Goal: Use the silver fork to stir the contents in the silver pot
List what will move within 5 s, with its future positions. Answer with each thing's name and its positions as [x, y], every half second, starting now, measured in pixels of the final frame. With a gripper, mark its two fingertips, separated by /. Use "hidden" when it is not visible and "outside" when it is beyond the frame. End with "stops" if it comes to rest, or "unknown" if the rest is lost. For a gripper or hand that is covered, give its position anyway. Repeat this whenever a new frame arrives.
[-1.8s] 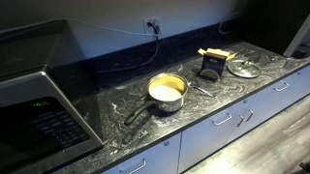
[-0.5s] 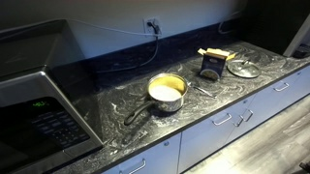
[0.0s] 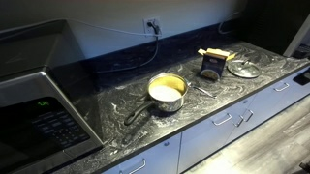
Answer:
silver fork: [201, 90] [201, 90] [201, 90] [201, 90] [201, 90] [201, 90] [201, 90] [201, 90] [201, 90] [201, 89] [206, 83]
gripper: [308, 60]/[297, 80] [272, 70]/[263, 89] [262, 67]/[249, 83] [226, 71]/[215, 84] [209, 75]/[198, 86] [209, 77]/[198, 86] [210, 77]/[199, 86] [212, 83]/[201, 92] [210, 87]/[202, 94] [205, 89]/[203, 91] [209, 87]/[208, 88]

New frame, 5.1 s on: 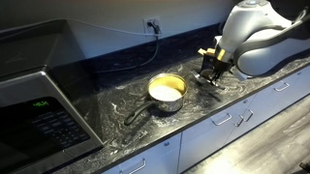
silver fork: [208, 80] [218, 67] [219, 75] [226, 81] [246, 88] [236, 96] [228, 96] [206, 86] [182, 76] [174, 70] [168, 65]
gripper: [213, 82]/[212, 83] [227, 67]/[226, 69] [229, 77]/[228, 79] [232, 81]/[230, 83] [250, 88]/[248, 89] [238, 99]/[235, 99] [227, 97]/[224, 96] [208, 87]/[204, 85] [181, 75]/[178, 72] [172, 71]/[170, 68] [170, 66]/[168, 64]

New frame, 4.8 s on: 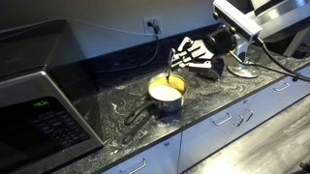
silver fork: [170, 67] [166, 63] [163, 67] [159, 71] [157, 75] [156, 78] [156, 81] [160, 80] [164, 77] [164, 75] [158, 78]
gripper: [171, 69]/[169, 67] [167, 64]/[167, 62] [163, 66]/[163, 64] [160, 70]/[160, 69] [158, 72]/[158, 70] [158, 76]/[158, 74] [157, 79]/[157, 77] [161, 78]/[161, 77] [169, 74]/[169, 72] [166, 73]/[166, 71] [159, 76]/[159, 75]

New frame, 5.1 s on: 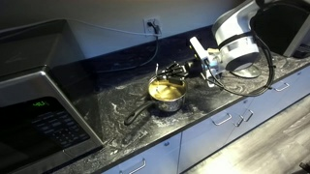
silver fork: [157, 80] [162, 84] [172, 77] [166, 80] [160, 82] [164, 67] [175, 56] [186, 59] [192, 61] [196, 68] [199, 73]
gripper: [158, 79]/[158, 77] [163, 84]/[162, 82] [173, 76]/[172, 74] [167, 77]/[166, 75] [160, 83]/[159, 81] [165, 68]/[164, 65] [176, 56]/[175, 53] [186, 63]/[184, 60] [194, 61]/[192, 59] [198, 71]/[196, 70] [203, 76]/[201, 76]

